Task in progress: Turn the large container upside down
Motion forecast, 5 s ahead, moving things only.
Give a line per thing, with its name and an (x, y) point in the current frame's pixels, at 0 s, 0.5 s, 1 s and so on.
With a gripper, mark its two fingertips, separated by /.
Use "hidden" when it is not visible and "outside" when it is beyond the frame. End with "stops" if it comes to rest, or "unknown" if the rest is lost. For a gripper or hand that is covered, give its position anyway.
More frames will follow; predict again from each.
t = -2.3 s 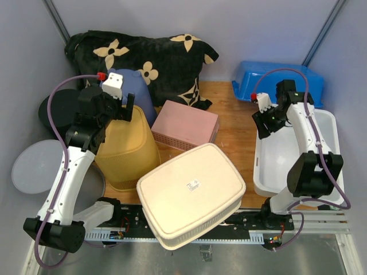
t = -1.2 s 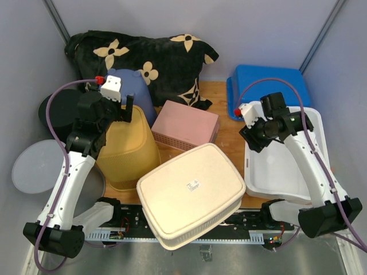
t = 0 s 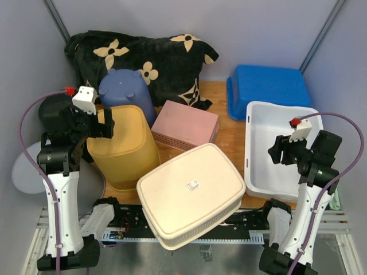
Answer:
white plastic tub: (286, 151) (286, 151) (286, 151) (286, 151) (286, 151) (286, 151) (287, 151) (288, 149) (288, 147) (292, 143) (295, 138)
robot's left gripper: (89, 117)/(114, 121) (82, 110)/(108, 112) (78, 113)/(104, 114) (130, 62)/(155, 74) (197, 90)/(214, 108) (227, 128)/(240, 145) (238, 141)/(251, 156) (239, 142)/(253, 157) (247, 148)/(253, 151) (252, 142)/(255, 143) (259, 159)/(259, 159)
robot's right gripper: (269, 150)/(282, 148) (271, 136)/(285, 131) (297, 134)/(314, 129) (319, 162)/(338, 162) (322, 171)/(338, 170) (318, 173)/(333, 171) (318, 176)/(333, 174) (312, 178)/(325, 177) (318, 175)/(321, 176) (332, 160)/(337, 160) (340, 147)/(345, 146)

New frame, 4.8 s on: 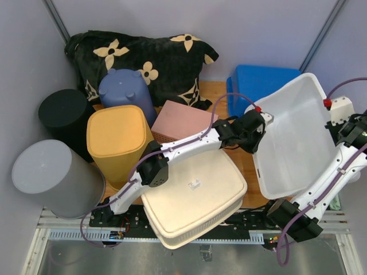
white plastic tub: (297, 137) (291, 139) (297, 139) (303, 139) (312, 138) (307, 140) (303, 143) (298, 145) (293, 145) (287, 144) (276, 137)
robot's left gripper: (256, 150)/(258, 151) (259, 161)/(259, 161) (255, 163)/(256, 164) (234, 142)/(247, 160) (204, 125)/(218, 142) (195, 121)/(209, 137) (179, 117)/(195, 134) (169, 117)/(185, 133) (162, 117)/(179, 132) (158, 119)/(174, 134) (207, 89)/(222, 111)
robot's right gripper: (340, 145)/(345, 143) (332, 148)/(337, 146) (313, 147)/(317, 145) (335, 148)/(340, 146) (362, 137)/(366, 134) (357, 141)/(360, 138) (333, 144)/(335, 142) (320, 150)/(323, 147) (324, 152)/(327, 148) (312, 149)/(312, 144) (296, 153)/(295, 147)

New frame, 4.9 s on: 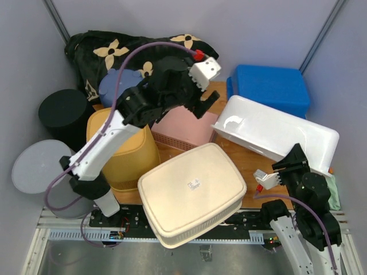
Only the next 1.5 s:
white plastic tub: (276, 136) (274, 139) (273, 145) (272, 149)
robot's left gripper: (195, 84)/(212, 105) (222, 126)/(229, 147) (223, 125)/(231, 146) (191, 104)/(204, 123)
robot's right gripper: (296, 151)/(295, 145) (292, 175)/(288, 169) (301, 188)/(293, 172) (266, 142)/(276, 125)

